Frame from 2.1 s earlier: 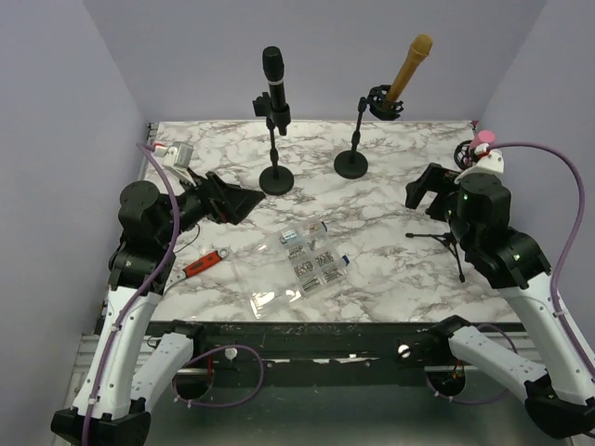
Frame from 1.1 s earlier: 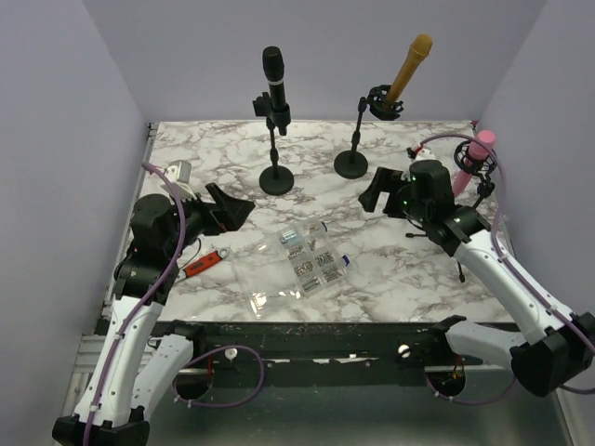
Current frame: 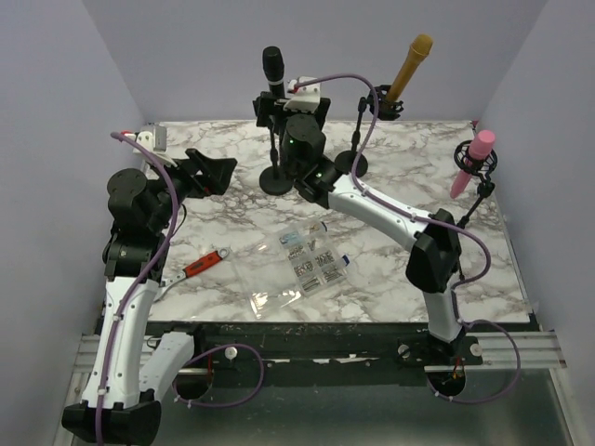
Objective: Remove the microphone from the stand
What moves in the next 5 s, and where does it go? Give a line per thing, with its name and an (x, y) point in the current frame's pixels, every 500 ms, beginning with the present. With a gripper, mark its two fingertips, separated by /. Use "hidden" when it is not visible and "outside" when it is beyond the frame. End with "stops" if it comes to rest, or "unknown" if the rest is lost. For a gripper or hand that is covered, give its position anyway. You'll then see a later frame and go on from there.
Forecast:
black microphone: (277, 89) (277, 89) (276, 93) (275, 98) (268, 108) (260, 116) (260, 117) (262, 104) (280, 74) (323, 96) (356, 153)
round-base stand with clip holder: (273, 149) (273, 149) (271, 152) (268, 156) (263, 170) (259, 184) (259, 184) (259, 184) (259, 180) stops
robot's left gripper: (204, 158)/(234, 158) (208, 160)/(237, 159) (207, 160)/(234, 157) (213, 160)/(236, 157) (219, 153)/(241, 153) (219, 137)/(243, 147) (233, 142)/(254, 156) (238, 142)/(244, 145) (233, 140)/(241, 144) (229, 144)/(239, 147) (233, 142)/(248, 148)
robot's right gripper: (266, 98)/(304, 101) (260, 85)/(297, 87) (279, 82)/(292, 82) (264, 94)/(277, 90) (246, 119)/(255, 110) (237, 130)/(244, 121) (235, 132)/(242, 123) (236, 125)/(244, 117) (251, 66)/(263, 60) (296, 98)/(308, 93) (339, 150)/(352, 147)

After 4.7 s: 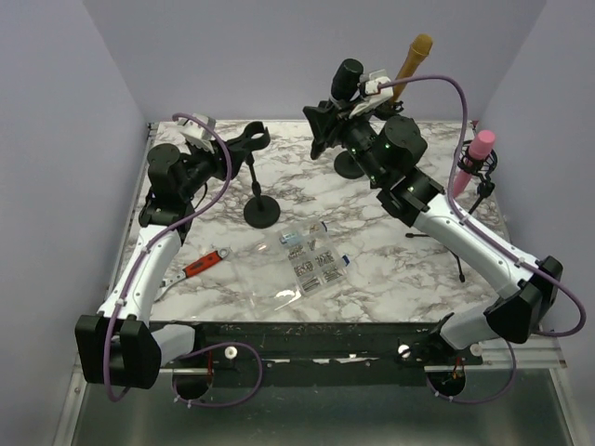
black microphone: (335, 106) (366, 177) (375, 236) (370, 260) (368, 269) stops
robot's left gripper: (233, 144)/(244, 148) (228, 144)/(253, 153) (222, 147)/(251, 155) (210, 143)/(242, 152) (210, 147)/(242, 156) (211, 148)/(243, 156) (213, 149)/(244, 157) (214, 150)/(245, 158) (215, 153)/(243, 153) (231, 149)/(241, 130) (245, 158)/(250, 136)
robot's right gripper: (306, 107)/(319, 102) (351, 175)/(364, 172) (363, 236)/(375, 236) (361, 273)/(373, 274) (358, 271)/(369, 272) (355, 269)/(371, 271) (355, 268)/(373, 270) (354, 245)/(374, 247) (361, 238)/(382, 241) (367, 233)/(389, 235) (369, 231)/(392, 233)

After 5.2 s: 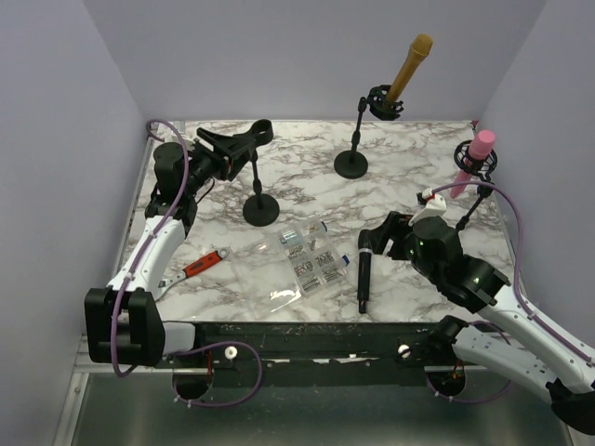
gold microphone: (406, 73) (406, 73) (406, 73) (406, 73) (406, 73) (406, 73) (406, 73) (406, 73) (407, 72) (408, 65) (409, 58)
round-base stand with clip holder: (258, 176) (258, 177) (260, 189) stops
robot's left gripper: (249, 152)/(252, 139) (249, 154)/(251, 145) (253, 175)/(255, 166) (248, 183)/(257, 165) (224, 178)/(244, 165) (247, 144)/(274, 155) (255, 162)/(281, 176) (259, 164)/(285, 179) stops
robot's right gripper: (369, 231)/(392, 233) (369, 234)/(392, 235) (368, 235)/(390, 237) (367, 235)/(390, 237) (364, 236)/(389, 238) (353, 229)/(385, 233) (349, 163)/(385, 169) (374, 93)/(409, 102) (383, 81)/(414, 89) (390, 82)/(403, 85) (399, 67)/(411, 70)

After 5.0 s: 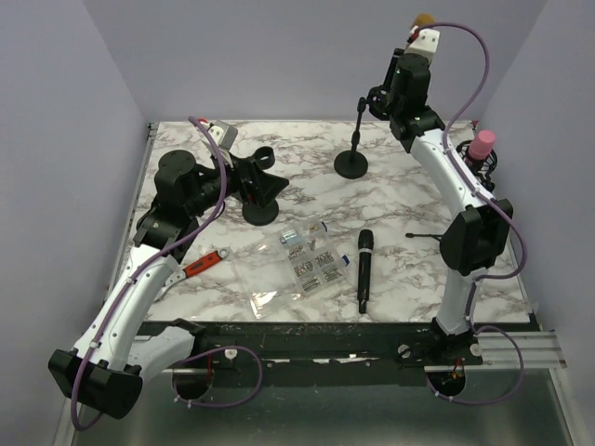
gold microphone: (409, 58) (426, 60) (364, 180) (374, 238) (388, 270) (381, 273) stops
robot's left gripper: (263, 166)/(288, 179) (265, 167)/(290, 181) (274, 171)/(298, 186) (278, 175)/(302, 188) (280, 176)/(304, 189) (281, 176)/(304, 190) (281, 177)/(305, 191) stops
robot's right gripper: (398, 68)/(411, 71) (439, 45)/(452, 50) (356, 187)/(366, 188) (376, 254)/(388, 257) (383, 275)/(394, 277) (374, 278)/(386, 281) (372, 277)/(383, 280) (367, 275)/(386, 279) (361, 260)/(385, 265) (357, 198)/(382, 200) (351, 123)/(373, 122)

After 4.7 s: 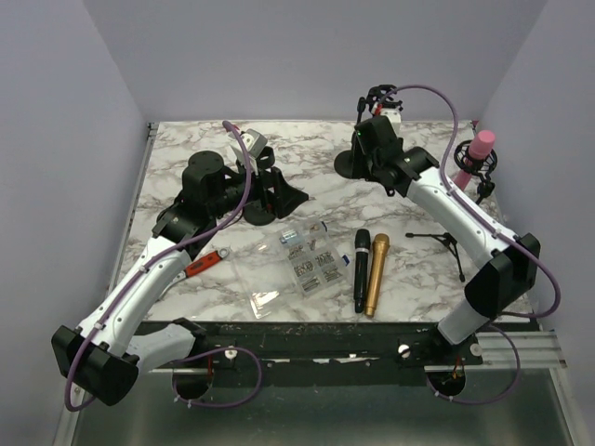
round-base stand with shock mount: (364, 132) (364, 132) (364, 132) (364, 132) (364, 132) (364, 133) (363, 139) (362, 144) stops
robot's right gripper: (360, 170)/(382, 171) (345, 101)/(370, 99) (345, 87)/(373, 84) (342, 91)/(368, 88) (340, 98)/(364, 97) (343, 99)/(363, 101) (344, 125)/(360, 125) (335, 125)/(364, 125) (351, 128)/(385, 131) (405, 176)/(441, 183) (455, 190)/(492, 208)

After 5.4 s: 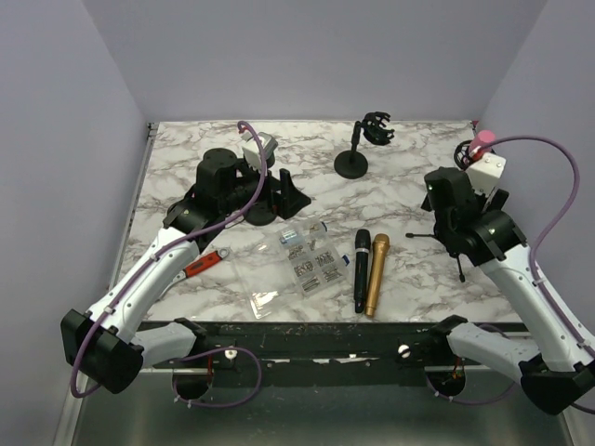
pink microphone: (472, 163) (472, 163) hidden hidden hidden hidden (475, 106) (382, 204) (398, 256) (399, 270) (394, 273)
robot's left gripper: (287, 185)/(310, 199) (289, 186)/(312, 199) (293, 189)/(316, 202) (294, 190)/(316, 203) (295, 191)/(317, 204) (295, 191)/(317, 204) (295, 192)/(318, 205) stops
robot's right gripper: (443, 195)/(480, 211) (473, 146)/(511, 166) (469, 137)/(501, 155) (477, 139)/(495, 149) (498, 121)/(517, 132) (550, 90)/(571, 106) (467, 70)/(489, 73) (378, 184)/(391, 182) (395, 230)/(411, 232) (395, 238)/(412, 241) (391, 238)/(406, 242)

